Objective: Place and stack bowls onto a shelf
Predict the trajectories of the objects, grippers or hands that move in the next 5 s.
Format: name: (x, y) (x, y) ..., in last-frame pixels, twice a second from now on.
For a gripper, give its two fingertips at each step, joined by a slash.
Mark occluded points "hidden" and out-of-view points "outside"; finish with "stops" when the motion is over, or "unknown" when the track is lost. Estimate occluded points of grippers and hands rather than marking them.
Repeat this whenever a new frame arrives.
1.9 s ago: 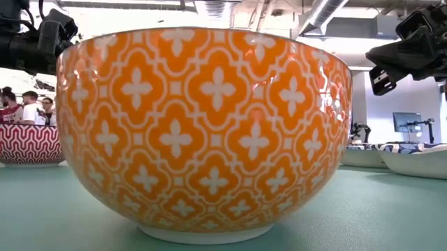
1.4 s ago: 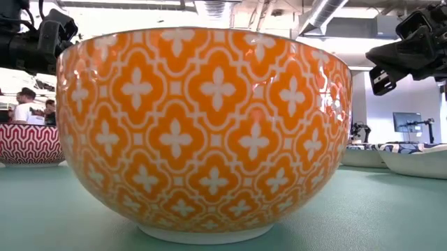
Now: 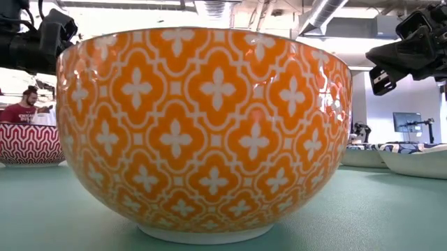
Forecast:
robot's left gripper: (119, 70)/(119, 70) (119, 71)/(119, 71) (120, 60)/(120, 60) (139, 78)/(141, 77) (115, 81)/(126, 80) (107, 103)/(117, 106) (98, 126)/(103, 130) (93, 146)/(95, 149) (92, 142)/(93, 143) (99, 100)/(99, 101) (154, 41)/(154, 41)
robot's right gripper: (370, 55)/(367, 58) (351, 60)/(349, 62) (358, 64)/(359, 67) (342, 95)/(343, 97) (328, 89)/(330, 93) (315, 105)/(324, 117) stops

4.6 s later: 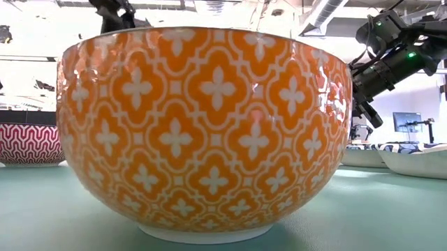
orange patterned bowl: (205, 129) (205, 129) (205, 129) (205, 129) (205, 129) (205, 129) (205, 129) (205, 129) (205, 128) (205, 128) (235, 105)
robot's left gripper: (104, 89)/(104, 89) (161, 41)/(161, 41) (176, 88)/(177, 88) (172, 89)/(174, 88) (172, 65)/(178, 63) (175, 56)/(182, 53) (176, 48)/(184, 45) (156, 62)/(157, 61) (142, 36)/(140, 21) (134, 28)/(126, 8) (140, 69)/(131, 49)
robot's right gripper: (314, 108)/(321, 117) (314, 108)/(321, 117) (311, 84)/(316, 95) (317, 67)/(322, 78) (317, 64)/(318, 75) (311, 99)/(315, 104) (309, 99)/(312, 105) (318, 86)/(321, 97) (281, 73)/(290, 92) (254, 108)/(275, 135) (287, 140)/(294, 149)

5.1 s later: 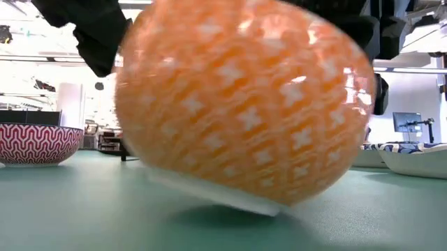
orange patterned bowl: (243, 99) (272, 143) (239, 76) (223, 48) (210, 56) (192, 71) (183, 78) (181, 79) (179, 79) stops
robot's left gripper: (146, 77)/(138, 58) (186, 52)/(185, 29) (211, 55)/(214, 39) (211, 57)/(212, 56) (204, 61)/(204, 61) (182, 63)/(182, 63) (171, 80)/(174, 79) (159, 83)/(164, 82) (157, 46)/(162, 44) (111, 39)/(113, 33) (41, 78)/(43, 76)
robot's right gripper: (288, 145)/(292, 150) (294, 122)/(295, 122) (263, 66)/(263, 66) (245, 35)/(247, 36) outside/(271, 4) (289, 6)/(296, 9) (291, 26)/(297, 26) (291, 26)/(297, 27) (263, 17)/(270, 21) (172, 23)/(184, 36) (98, 80)/(112, 93)

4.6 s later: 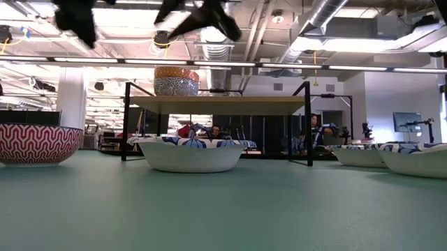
red patterned bowl: (31, 144) (39, 141) (46, 138) (53, 135) (50, 135) (99, 114) (116, 87) (126, 74) (130, 55) (134, 37) (167, 29)
white paper bowl with blue floral rim: (192, 153) (197, 154) (201, 154) (206, 154) stops
robot's left gripper: (93, 49)/(95, 42) (38, 86)/(41, 85) (15, 110)/(19, 111) (11, 113)/(13, 114) (29, 118)/(31, 118) (67, 80)/(71, 76) (117, 58)/(120, 54) (119, 55)/(120, 51) (121, 51)/(121, 48) (129, 50)/(129, 50) (157, 28)/(157, 28)
robot's right gripper: (155, 34)/(167, 47) (89, 89)/(103, 101) (79, 121)/(101, 137) (91, 144)/(107, 153) (95, 152)/(96, 153) (139, 113)/(140, 114) (158, 80)/(159, 80) (160, 70)/(162, 70) (156, 33)/(157, 34) (160, 2)/(165, 5) outside

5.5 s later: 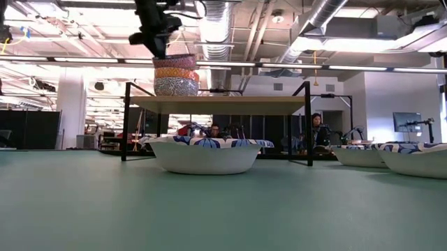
dark blue bowl: hidden hidden hidden hidden hidden hidden hidden (94, 27) (159, 29) (181, 51) (183, 58)
robot's left gripper: (164, 62)/(164, 62) (167, 74)/(170, 72) (147, 31)/(151, 26) (58, 26)/(52, 12) outside outside outside (66, 61)/(65, 61) (160, 29)/(160, 29) (171, 55)/(171, 55) (175, 59)/(178, 57)
robot's right gripper: outside outside/(262, 3) outside/(235, 7) outside/(182, 10) (121, 30)/(143, 53) (123, 24)/(146, 49) (143, 35)/(165, 57) outside/(234, 5) (270, 6)/(277, 14) (295, 16)/(302, 22) (294, 26)/(300, 29)

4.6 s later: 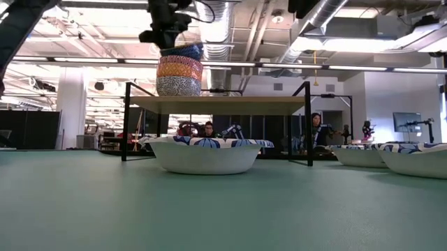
robot's left gripper: (172, 59)/(172, 59) (174, 59)/(179, 55) (169, 60)/(175, 57) (162, 46)/(168, 43) (162, 56)/(168, 53) (160, 57)/(166, 55) (164, 57)/(170, 55) (189, 46)/(193, 44) (175, 69)/(179, 68) (179, 57)/(183, 56) (167, 66)/(171, 66)
robot's right gripper: (295, 19)/(302, 24) (294, 26)/(301, 30) (292, 29)/(300, 32) (231, 44)/(238, 46) (218, 67)/(223, 69) (206, 64)/(210, 67) (211, 74)/(216, 77) (214, 72)/(219, 75) (232, 71)/(237, 72) (229, 70)/(233, 72) (233, 56)/(237, 59)

